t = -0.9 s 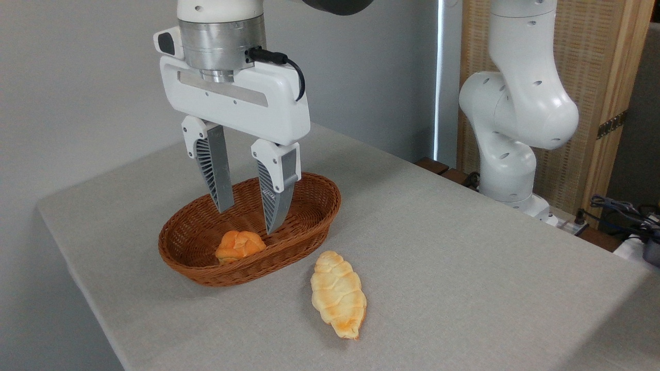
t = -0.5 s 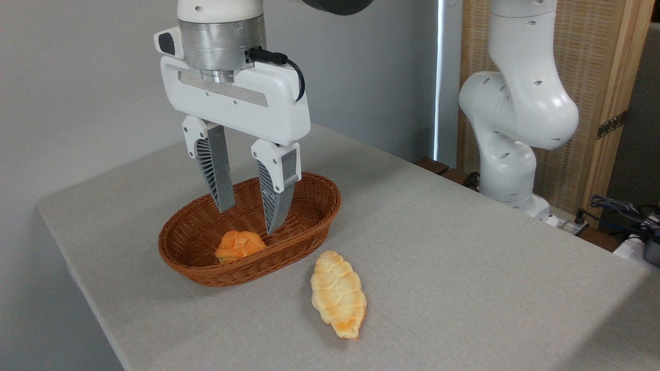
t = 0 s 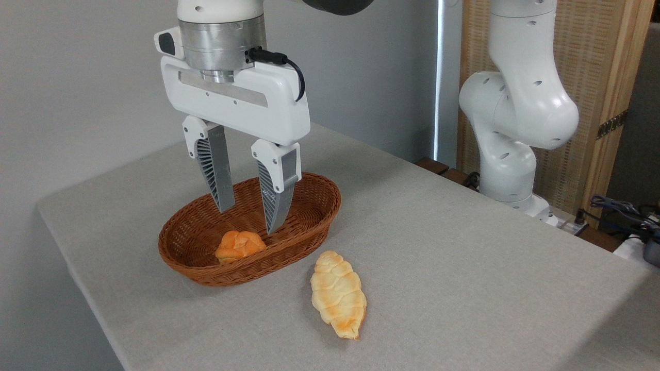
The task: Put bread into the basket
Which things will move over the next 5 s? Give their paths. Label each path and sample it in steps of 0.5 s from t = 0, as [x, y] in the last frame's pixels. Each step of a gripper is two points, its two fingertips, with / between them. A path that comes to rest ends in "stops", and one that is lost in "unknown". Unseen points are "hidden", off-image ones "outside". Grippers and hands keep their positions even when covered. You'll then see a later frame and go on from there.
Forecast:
gripper: [222, 212]/[268, 234] [222, 212]/[269, 234] [222, 212]/[269, 234] [230, 212]/[277, 233] [240, 217]/[287, 237] [266, 240]/[317, 252] [292, 263]/[347, 267] [300, 276]/[356, 276] [302, 281]/[355, 280] [315, 286]/[365, 283] [319, 284]/[365, 284]

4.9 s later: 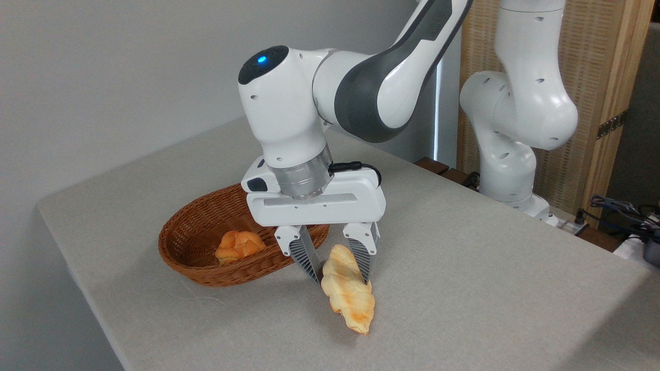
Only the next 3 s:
long pale croissant bread: [348, 289] [346, 289] [337, 291] [300, 267] [261, 222] [250, 208] [245, 214]
gripper: [319, 285]/[366, 284] [321, 279]/[362, 283] [323, 276]/[346, 279] [295, 249]/[311, 254] [262, 208]/[273, 215] [250, 189]/[260, 196] [230, 176]/[253, 191]

